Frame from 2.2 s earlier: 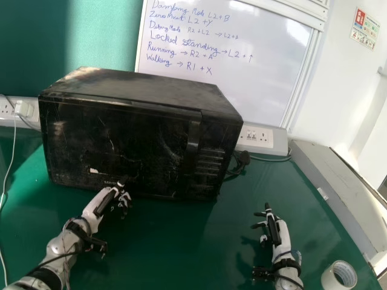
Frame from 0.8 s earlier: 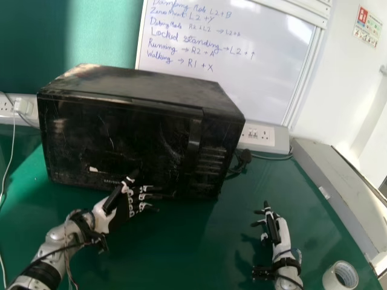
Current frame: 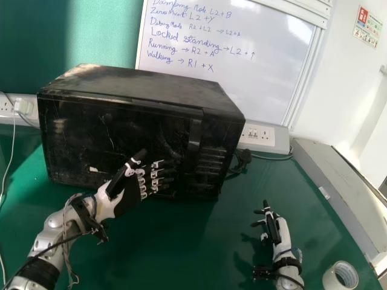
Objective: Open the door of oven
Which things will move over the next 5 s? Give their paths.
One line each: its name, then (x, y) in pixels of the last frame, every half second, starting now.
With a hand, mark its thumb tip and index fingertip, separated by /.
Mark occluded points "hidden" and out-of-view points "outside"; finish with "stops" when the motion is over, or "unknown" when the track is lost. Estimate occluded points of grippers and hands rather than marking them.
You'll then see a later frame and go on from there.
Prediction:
left robot hand: (145, 150)/(173, 162) (148, 153)/(175, 164) (149, 151)/(175, 161) (153, 148)/(176, 160) (162, 148)/(181, 162) (172, 149)/(186, 163) (181, 149)/(190, 164) (190, 147)/(195, 163) (193, 146)/(198, 163) (193, 144)/(199, 164) (197, 145)/(208, 168)

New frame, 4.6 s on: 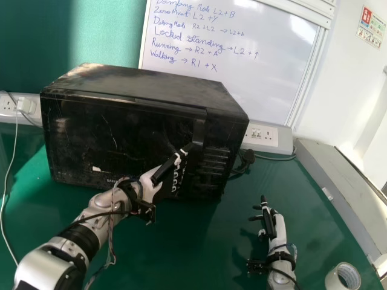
black microwave oven door: (122, 147) (127, 148) (130, 149) (134, 150) (137, 151) (139, 151) (138, 152) (136, 153) (134, 154) (133, 156) (131, 157)
left robot hand: (193, 144)/(200, 164) (198, 145)/(210, 169) (201, 147)/(214, 174) (204, 149)/(218, 180) (210, 151)/(222, 183) (212, 154)/(221, 187) (209, 158)/(216, 193) (208, 160)/(211, 198) (206, 164)/(205, 204) (203, 169)/(200, 210) (199, 178)/(193, 218)

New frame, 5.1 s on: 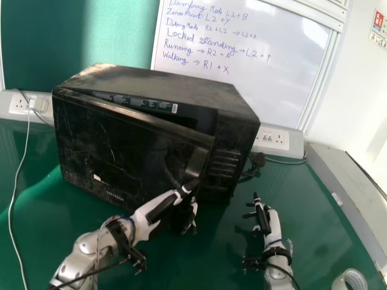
black microwave oven door: (131, 158) (128, 160) (125, 162) (121, 164) (117, 167) (114, 170) (111, 172) (108, 174) (104, 176) (101, 177) (94, 176)
left robot hand: (198, 180)/(191, 219) (192, 187)/(183, 225) (184, 195)/(175, 233) (176, 201)/(165, 239) (167, 205)/(156, 244) (156, 210)/(146, 248) (143, 213)/(135, 252) (132, 217)/(125, 256) (121, 221)/(116, 260) (111, 220)/(105, 262) (94, 211)/(88, 259)

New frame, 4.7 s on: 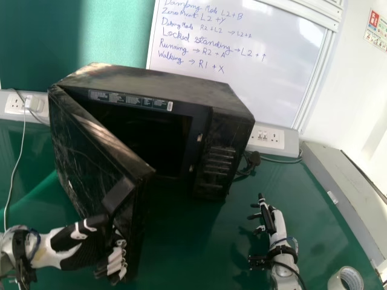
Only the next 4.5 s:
black microwave oven door: (99, 177) (90, 175) (81, 172) (71, 170) (56, 172) (46, 178) (33, 175) (29, 162) (21, 158) (29, 190)
left robot hand: (108, 218)/(100, 263) (85, 206)/(80, 257) (62, 194)/(59, 250) (38, 183)/(38, 242) (15, 179)/(21, 235) (3, 192)/(11, 245) outside outside outside outside

